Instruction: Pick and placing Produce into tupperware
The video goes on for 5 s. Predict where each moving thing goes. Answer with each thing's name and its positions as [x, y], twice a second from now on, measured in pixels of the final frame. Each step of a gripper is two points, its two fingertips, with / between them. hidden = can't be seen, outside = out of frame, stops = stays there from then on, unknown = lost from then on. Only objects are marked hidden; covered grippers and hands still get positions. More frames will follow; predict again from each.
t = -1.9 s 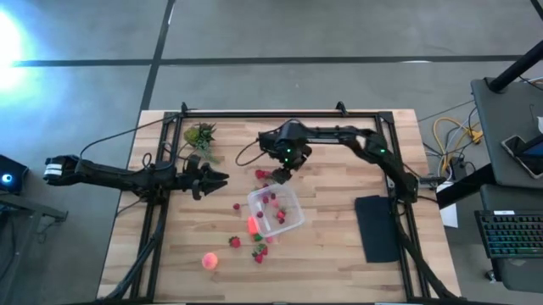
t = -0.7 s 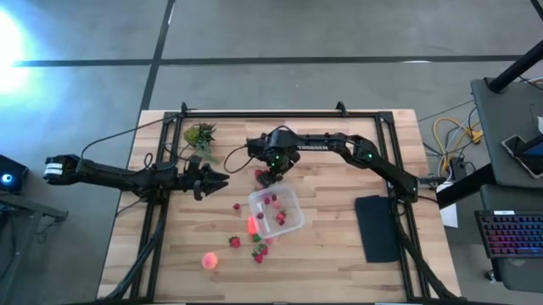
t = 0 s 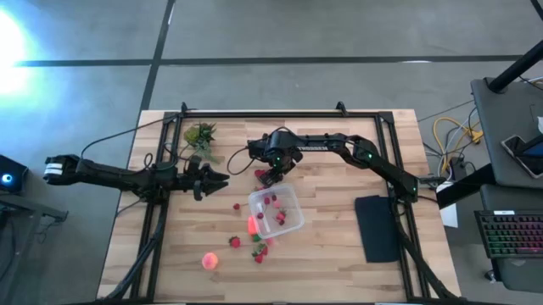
dark cherry: [267, 180] [268, 180] [270, 180] [274, 194] [278, 206] [283, 201] stops
robot's right gripper: [278, 180]/[284, 174] [280, 179]/[283, 175] [280, 167]/[283, 164] [279, 198]/[281, 193] [278, 196]/[282, 184] [274, 174]/[274, 163] [273, 169]/[274, 158] [274, 175]/[274, 164] [274, 177]/[274, 167] stops

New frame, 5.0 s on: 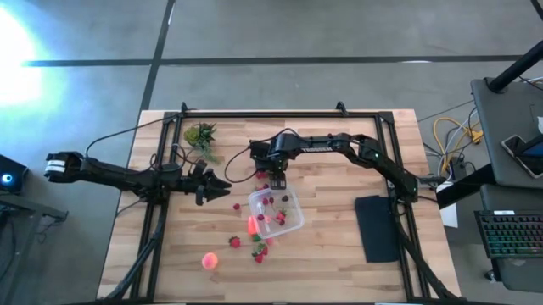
red cherry: [278, 185] [282, 184] [285, 183] [286, 206] [279, 202] stops
robot's right gripper: [275, 178]/[275, 170] [275, 173]/[275, 168] [279, 163]/[280, 159] [280, 196]/[280, 190] [274, 186]/[277, 174] [265, 178]/[268, 167] [264, 176]/[266, 164] [267, 174]/[269, 163] stops

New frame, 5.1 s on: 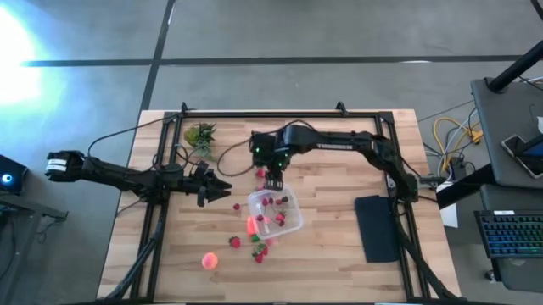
red strawberry: [273, 183] [281, 212] [276, 214] stops
red strawberry: [260, 174] hidden [260, 174] [260, 175] [260, 177] [259, 179] [267, 190] [280, 207] [271, 200] stops
robot's right gripper: [269, 180]/[269, 172] [279, 203]/[278, 193] [259, 178]/[265, 166] [258, 175]/[264, 164] [258, 177]/[263, 166] [258, 175]/[261, 167] [257, 173]/[259, 166] [278, 204]/[278, 197] [276, 196]/[277, 182] [263, 177]/[269, 169] [267, 182]/[268, 172]

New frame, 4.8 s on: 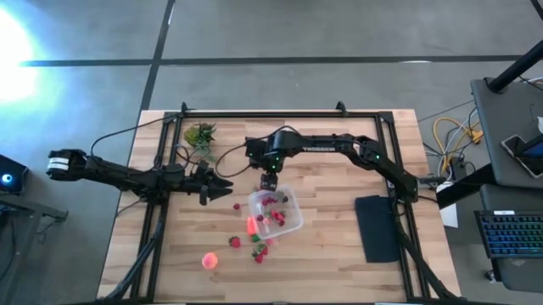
red cherry: [266, 186] [268, 188] [269, 190] [267, 190] [269, 190] [270, 196] [263, 205] [258, 212] stops
robot's right gripper: [267, 181]/[269, 171] [269, 186]/[270, 178] [268, 188]/[269, 181] [267, 185]/[269, 180] [268, 180]/[269, 176] [272, 206]/[272, 201] [266, 192]/[268, 181] [269, 189]/[271, 180] [267, 194]/[269, 185] stops

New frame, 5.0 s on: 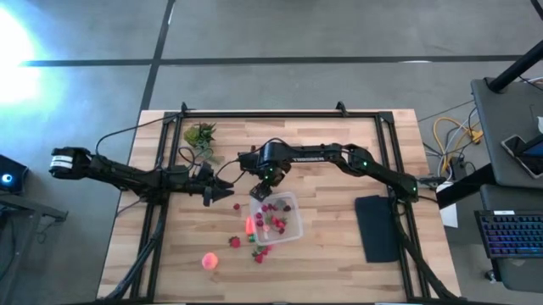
red cherry: [260, 193] [260, 193] [260, 193] [260, 193] [261, 197] [262, 202] [262, 206] stops
robot's left gripper: [234, 185]/[234, 191] [234, 185]/[234, 191] [234, 185]/[234, 191] [234, 185]/[234, 191] [234, 185]/[234, 191] [234, 185]/[234, 191] [234, 186]/[234, 191] [234, 186]/[234, 192] [234, 190]/[233, 196] [233, 194]/[231, 200] [230, 195]/[229, 205]
robot's right gripper: [266, 194]/[273, 187] [267, 193]/[273, 186] [269, 194]/[275, 188] [269, 193]/[273, 188] [268, 190]/[270, 188] [261, 185]/[262, 183] [264, 208]/[266, 203] [259, 181]/[265, 171] [258, 190]/[261, 179] [260, 190]/[263, 180] [262, 194]/[264, 184]

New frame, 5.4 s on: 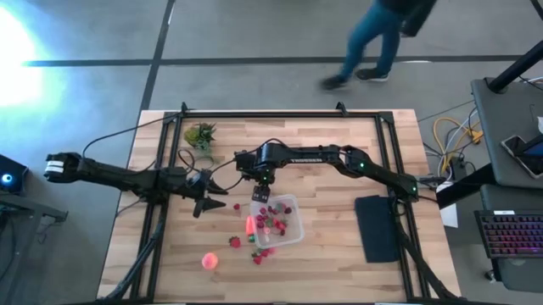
robot's right gripper: [262, 193]/[264, 183] [260, 193]/[262, 183] [262, 194]/[265, 184] [263, 190]/[264, 184] [270, 200]/[270, 193] [273, 215]/[273, 205] [276, 207]/[274, 194] [288, 225]/[294, 213] [282, 273]/[291, 263] [273, 264]/[283, 256] [268, 259]/[278, 251]

